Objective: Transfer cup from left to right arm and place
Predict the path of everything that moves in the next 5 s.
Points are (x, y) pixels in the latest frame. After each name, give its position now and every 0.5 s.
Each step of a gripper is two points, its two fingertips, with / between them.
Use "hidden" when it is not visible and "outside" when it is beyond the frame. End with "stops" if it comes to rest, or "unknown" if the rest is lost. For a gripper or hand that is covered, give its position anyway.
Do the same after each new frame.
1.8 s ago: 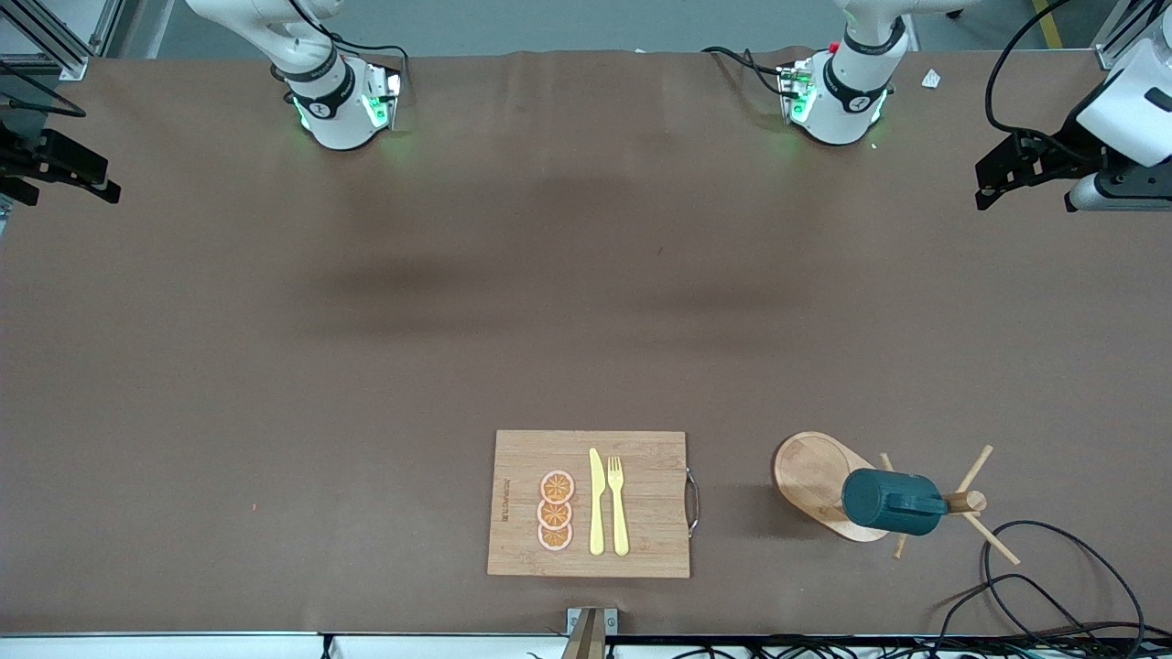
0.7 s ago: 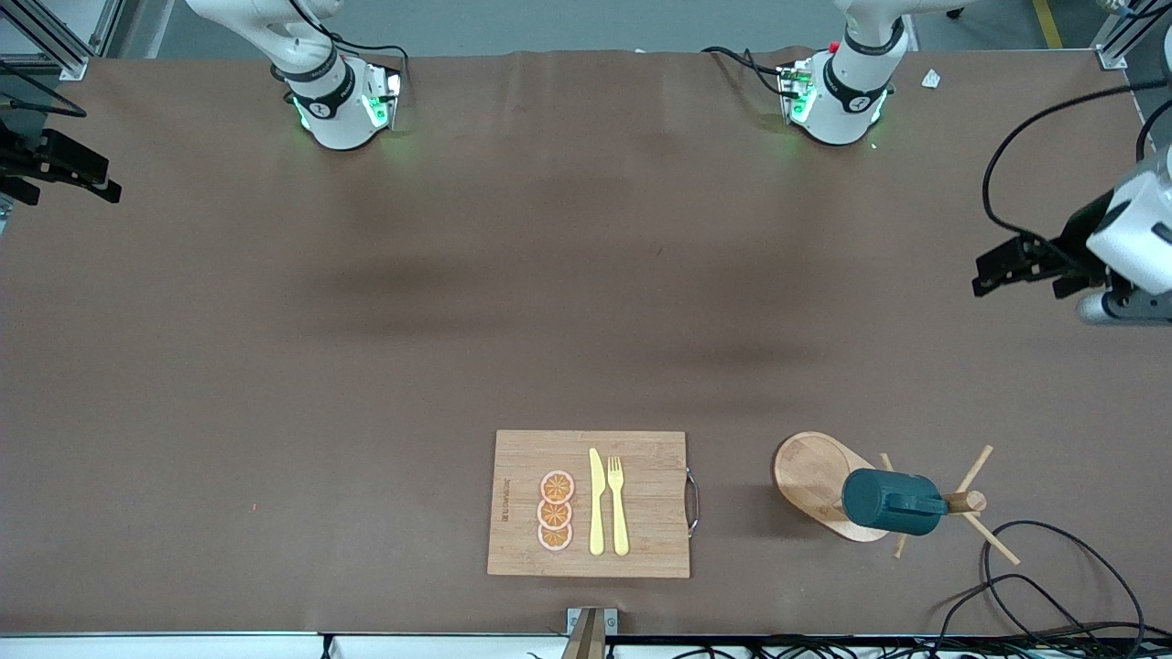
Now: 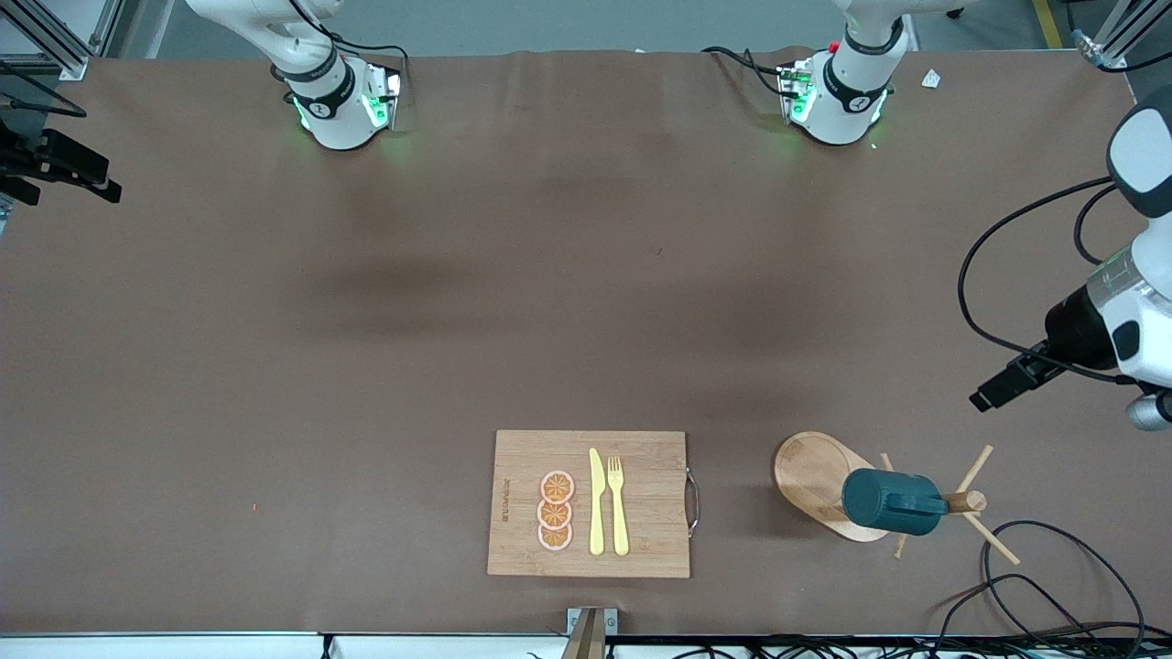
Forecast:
robot's left gripper: (977, 402)/(1027, 370) (979, 455)/(993, 403) (977, 484)/(975, 427) (982, 518)/(961, 455) (966, 536)/(941, 473) (942, 536)/(921, 474) (926, 544)/(904, 484) (921, 548)/(900, 489) (906, 550)/(887, 491) (908, 554)/(887, 496) (905, 553)/(887, 502)

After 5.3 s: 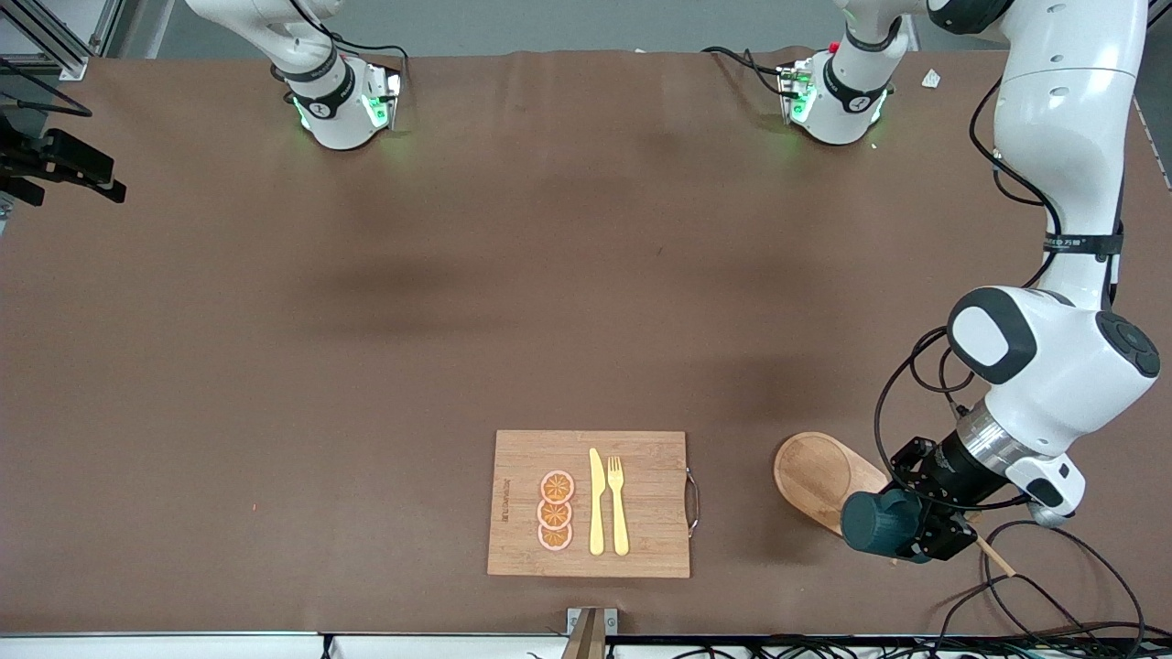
dark teal cup: (883, 524) (883, 510) (877, 486) (803, 459) (693, 411) (630, 385) (597, 376) (596, 368) (595, 360) (591, 352) (583, 343)
robot's left gripper: (901, 553)/(883, 502) (901, 543)/(885, 491) (896, 518)/(882, 464) (815, 493)/(814, 442) (673, 426)/(705, 391) (597, 381)/(642, 361) (574, 378)/(618, 364) (572, 355)/(613, 338) (576, 361)/(617, 345) (573, 360)/(613, 347) (556, 346)/(603, 332)
robot's right gripper: (44, 198)/(120, 195) (44, 198)/(120, 195) (44, 198)/(120, 195) (44, 198)/(120, 195) (45, 198)/(120, 195) (45, 198)/(120, 195) (45, 198)/(120, 195) (45, 198)/(121, 195) (36, 197)/(113, 194) (81, 241)/(150, 239) (96, 269)/(163, 269)

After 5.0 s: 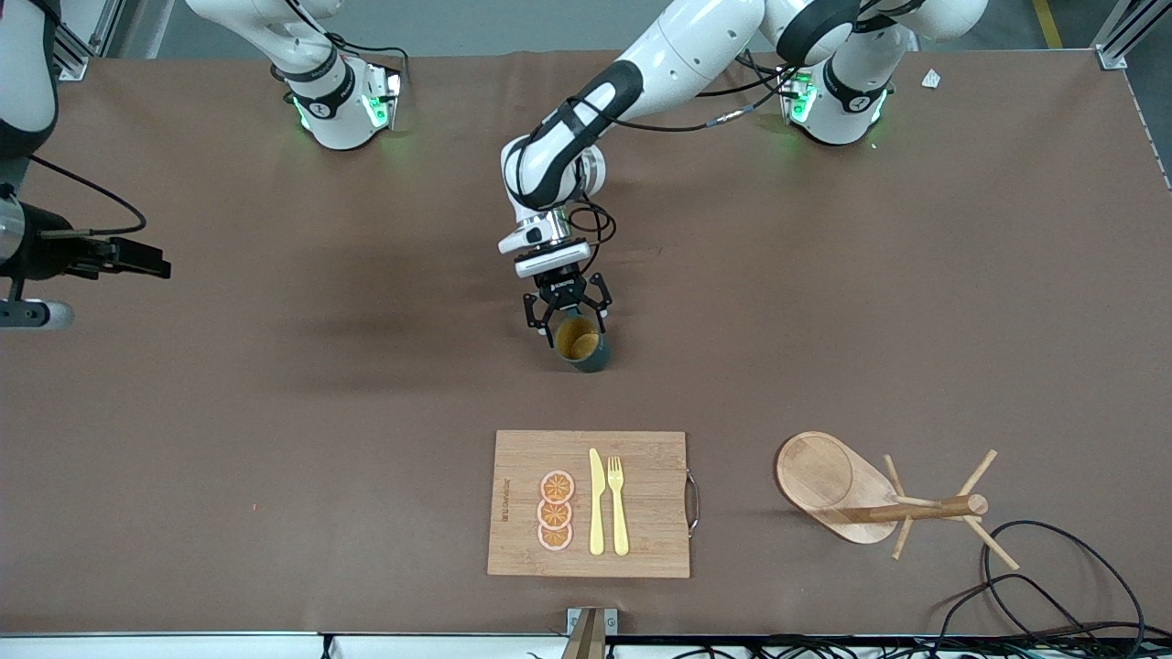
dark teal cup: (582, 342) (584, 342) (587, 341) (588, 341) (588, 341) (588, 341) (588, 341) (583, 342) (546, 349) (419, 341) (304, 334)
robot's left gripper: (555, 344)/(601, 331) (541, 311)/(586, 296) (543, 282)/(586, 261) (591, 243)/(636, 213) (689, 246)/(741, 209) (768, 293)/(826, 255) (853, 314)/(918, 281) (857, 292)/(929, 265) (912, 269)/(995, 262) (978, 251)/(1063, 249) (969, 225)/(1050, 227)
robot's right gripper: (98, 271)/(165, 270) (181, 294)/(246, 295) (328, 320)/(385, 330) (412, 328)/(463, 342) (476, 331)/(526, 337) (518, 338)/(567, 340) (535, 336)/(581, 336) (552, 340)/(564, 339) (524, 349)/(527, 349) (387, 347)/(390, 346) (280, 349)/(282, 347)

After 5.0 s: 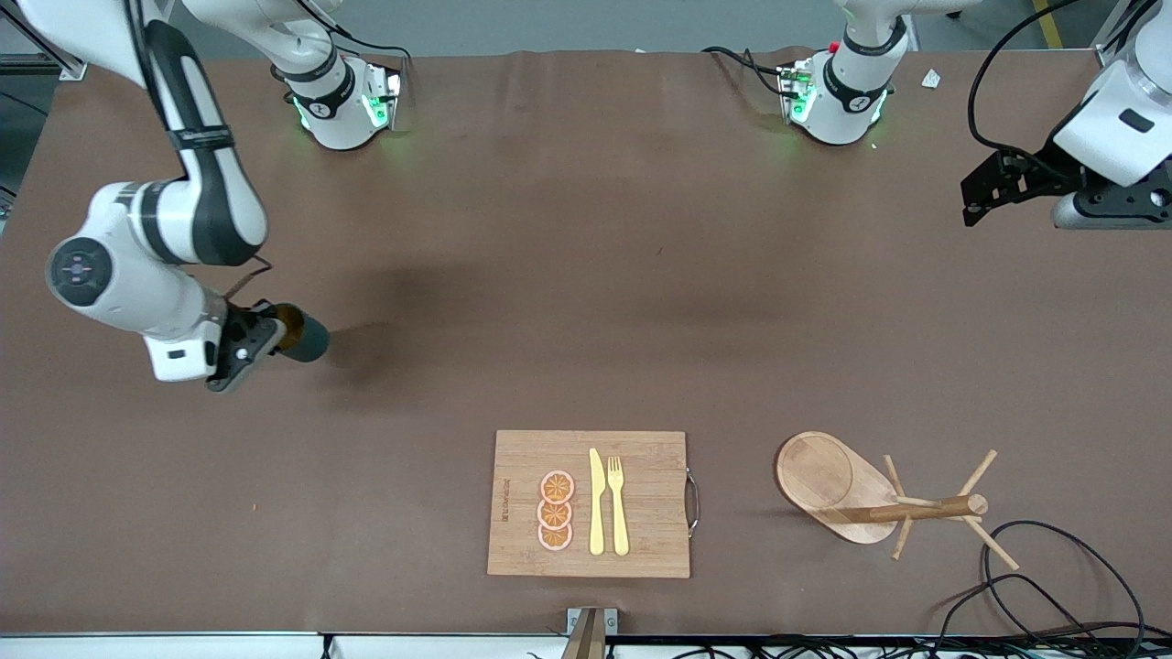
dark teal cup: (295, 333) (254, 334) stops
robot's left gripper: (968, 222)/(1050, 224) (952, 214)/(1031, 217) (936, 218)/(1011, 210) (949, 216)/(1028, 213) (967, 219)/(1045, 215) (959, 214)/(1038, 213) stops
robot's right gripper: (272, 350)/(273, 347) (226, 352)/(228, 350) (235, 344)/(236, 342) (229, 345)/(238, 328) (156, 336)/(186, 285) (95, 344)/(137, 287) (41, 350)/(92, 291) (25, 350)/(84, 293) (53, 305)/(121, 271) (58, 273)/(132, 256) (37, 220)/(113, 208)

